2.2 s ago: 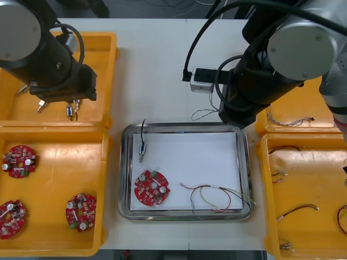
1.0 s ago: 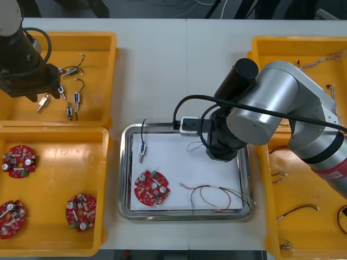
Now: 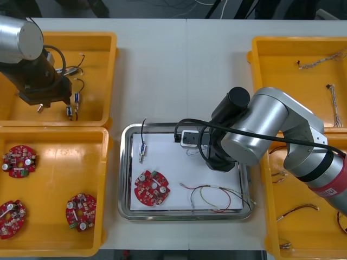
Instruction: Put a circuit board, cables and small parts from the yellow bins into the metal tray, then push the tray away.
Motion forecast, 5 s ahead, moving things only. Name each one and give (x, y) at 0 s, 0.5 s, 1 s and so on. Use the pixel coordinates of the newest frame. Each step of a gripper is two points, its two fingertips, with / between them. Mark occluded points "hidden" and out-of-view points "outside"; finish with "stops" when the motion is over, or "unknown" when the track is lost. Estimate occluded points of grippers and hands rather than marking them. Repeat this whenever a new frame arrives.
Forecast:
robot's left gripper: (69, 104)/(52, 106) (76, 110)/(59, 112) (73, 109)/(62, 110) (70, 110)/(66, 110) (63, 109)/(63, 109) (61, 105)/(61, 105) (69, 102)/(52, 105) (72, 105)/(55, 108) (75, 101)/(59, 105) (74, 111)/(59, 115) (77, 111)/(61, 115)
robot's right gripper: (212, 157)/(213, 147) (211, 160)/(213, 143) (219, 157)/(221, 139) (239, 128)/(246, 110) (279, 95)/(293, 81) (327, 94)/(346, 86) outside outside outside outside outside

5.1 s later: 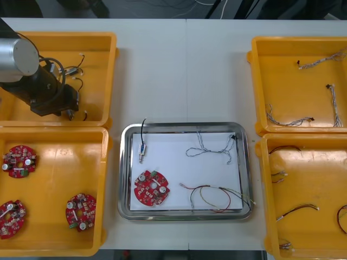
small solenoid with curved lead: (70, 113) (70, 113) (69, 113) (65, 110) (66, 93) (104, 84) (133, 110) (152, 135) (155, 144) (158, 150) (160, 152)
robot's left gripper: (78, 110)/(63, 115) (74, 112)/(68, 113) (73, 112)/(69, 113) (69, 111)/(64, 112) (71, 92)/(66, 93) (109, 82)/(104, 82) (148, 108)/(143, 108) (159, 133)/(153, 132) (163, 142)/(158, 141) (164, 149)/(159, 148) (170, 149)/(153, 145)

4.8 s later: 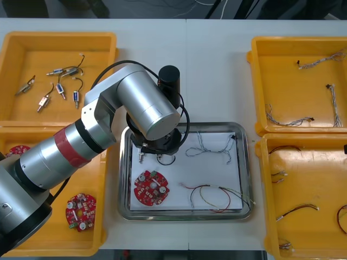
robot's left gripper: (170, 150)/(153, 147) (168, 147)/(151, 144) (150, 131)/(131, 129) (116, 114)/(97, 114) (74, 102)/(54, 106) (40, 121)/(18, 124) (28, 144)/(6, 145) (25, 153)/(2, 155) (23, 150)/(0, 152) (25, 145)/(3, 147) (25, 145)/(3, 146)
robot's right gripper: (345, 150)/outside (345, 150)/outside (343, 149)/outside (327, 151)/outside (289, 151)/(306, 146) (252, 158)/(267, 146) (227, 176)/(237, 157) (206, 182)/(210, 160) (198, 196)/(197, 174) (195, 209)/(193, 188) (192, 216)/(192, 195)

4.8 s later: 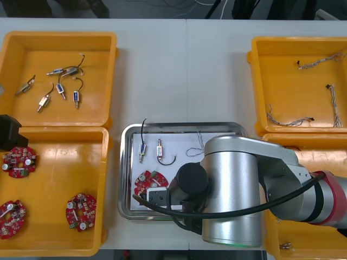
robot's right gripper: (191, 212)/(190, 191) (192, 222)/(192, 201) (186, 225)/(187, 204) (183, 233)/(183, 212) (184, 234)/(184, 213) (182, 232)/(182, 212) (183, 231)/(183, 211) (183, 229)/(183, 209) (183, 227)/(183, 207) (185, 222)/(185, 209) (185, 217)/(185, 209)

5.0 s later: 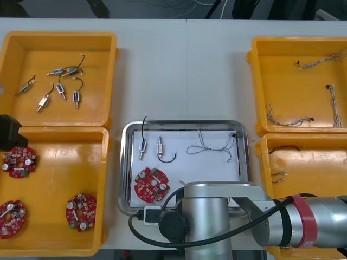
white wire harness: (211, 147) (209, 133) (206, 119) (205, 105) (205, 91) (202, 76) (201, 66) (202, 58) (204, 52) (207, 51) (210, 51)
small solenoid with curved lead: (160, 149) (159, 136) (158, 123) (158, 110) (158, 95) (156, 78) (155, 67) (157, 58) (160, 52) (163, 51) (166, 51)
paper-lined metal tray: (185, 168) (183, 154) (182, 139) (181, 123) (181, 107) (178, 90) (175, 79) (177, 69) (179, 62) (182, 62) (186, 64)
round red circuit board: (152, 185) (151, 171) (150, 157) (150, 141) (150, 124) (147, 105) (145, 93) (147, 81) (149, 75) (153, 75) (157, 77)
small solenoid with straight lead: (143, 145) (141, 133) (140, 120) (140, 107) (140, 91) (140, 74) (139, 64) (141, 55) (143, 49) (147, 48) (150, 48)
multicoloured wire harness: (216, 194) (215, 178) (213, 162) (212, 146) (210, 129) (206, 110) (204, 98) (205, 87) (207, 80) (210, 82) (212, 85)
robot's right gripper: (185, 217)/(185, 209) (183, 205)/(183, 199) (183, 185)/(183, 180) (183, 165)/(183, 160) (182, 146)/(182, 142) (178, 127)/(178, 122) (175, 113)/(175, 109) (174, 99)/(174, 95) (178, 92)/(178, 89) (180, 95)/(180, 91) (183, 99)/(184, 96)

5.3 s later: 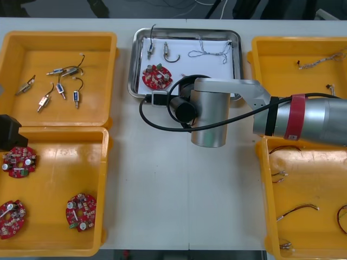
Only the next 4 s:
robot's right gripper: (184, 98)/(184, 95) (184, 105)/(185, 89) (178, 108)/(180, 91) (183, 130)/(188, 111) (227, 127)/(239, 109) (282, 108)/(301, 99) (325, 125)/(346, 123) (337, 141)/outside (338, 144)/outside

